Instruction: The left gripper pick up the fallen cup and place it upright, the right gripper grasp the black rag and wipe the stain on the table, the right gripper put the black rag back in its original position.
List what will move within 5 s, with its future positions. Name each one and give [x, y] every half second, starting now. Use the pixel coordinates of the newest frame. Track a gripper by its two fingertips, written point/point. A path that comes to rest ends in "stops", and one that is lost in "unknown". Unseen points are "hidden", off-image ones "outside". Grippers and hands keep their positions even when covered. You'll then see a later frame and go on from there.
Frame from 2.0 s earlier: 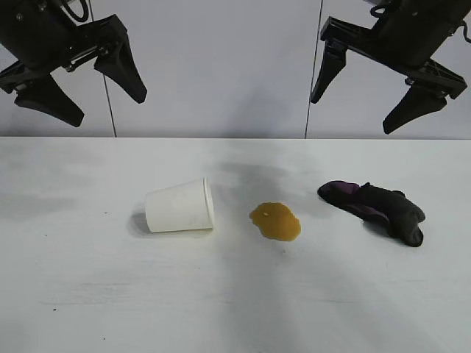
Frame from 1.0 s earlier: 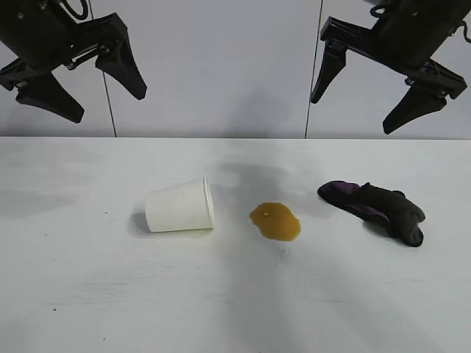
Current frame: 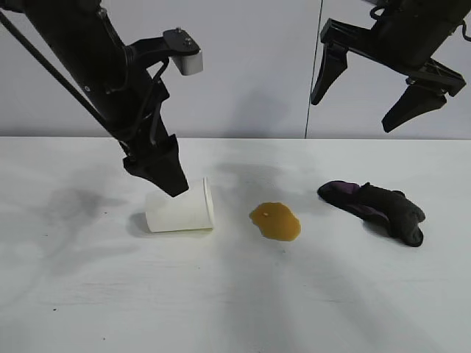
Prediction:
white paper cup: [181, 207] [181, 207] [181, 207] [181, 207] [183, 207] [190, 205] [197, 202] [183, 158] [170, 110] [164, 128] [157, 163]
robot's left gripper: [176, 170]/[184, 198] [183, 185]/[192, 213] [192, 205]/[201, 233] [201, 216]/[211, 244] [206, 216]/[214, 242] [208, 220]/[214, 240] [225, 208]/[232, 226] [212, 158]/[213, 167] [194, 96]/[193, 109] [183, 113]/[186, 128] [176, 151]/[179, 167]

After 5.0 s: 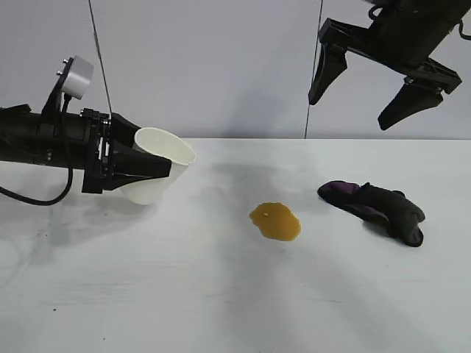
white paper cup: [157, 165] [156, 188] [157, 189] [156, 198] [155, 198] [141, 203] stops
black rag: [376, 209] [376, 209] [376, 209] [376, 209] [376, 209] [376, 209] [376, 209] [376, 209] [376, 209] [376, 209] [363, 210]
robot's left gripper: [176, 153]/[179, 169] [175, 175]/[177, 191] [175, 176]/[177, 192] [175, 184]/[177, 200] [174, 183]/[177, 202] [173, 171]/[178, 189] [126, 104]/[148, 98] [100, 92]/[138, 80] [105, 107]/[144, 93] [112, 131]/[151, 117] [120, 125]/[158, 108]
robot's right gripper: [326, 113]/[370, 128] [326, 111]/[369, 126] [326, 111]/[369, 126] [325, 111]/[369, 126] [325, 110]/[369, 126] [325, 112]/[369, 126] [325, 114]/[369, 128] [336, 106]/[379, 114] [361, 154]/[404, 153] [359, 200]/[394, 199] [382, 215]/[384, 215]

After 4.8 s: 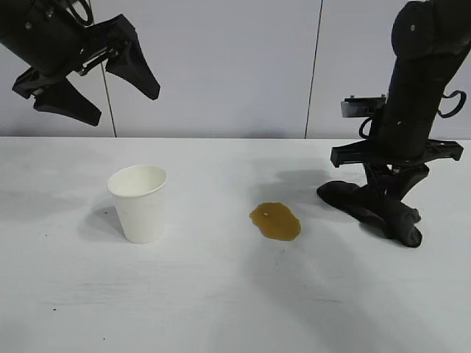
black rag: [374, 210] [346, 209] [305, 210] [251, 217] [283, 216] [294, 214] [274, 212] [255, 201] [283, 192] [298, 204] [289, 224]
robot's right gripper: [378, 213]/[388, 212] [367, 213]/[369, 213] [288, 187]/[290, 187] [245, 209]/[247, 209] [287, 222]/[288, 222] [333, 202]/[335, 202] [243, 216]/[245, 216] [226, 198]/[227, 198] [280, 192]/[282, 192] [288, 204]/[290, 204] [275, 236]/[277, 236]

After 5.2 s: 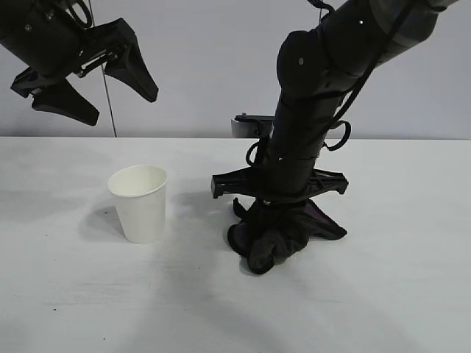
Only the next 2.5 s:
black rag: [280, 232] [327, 213] [380, 215] stops
robot's right gripper: [263, 235]/[265, 235] [341, 226]/[343, 226] [390, 228]/[393, 228] [373, 177]/[423, 183] [358, 140]/[406, 153] [357, 140]/[406, 152]

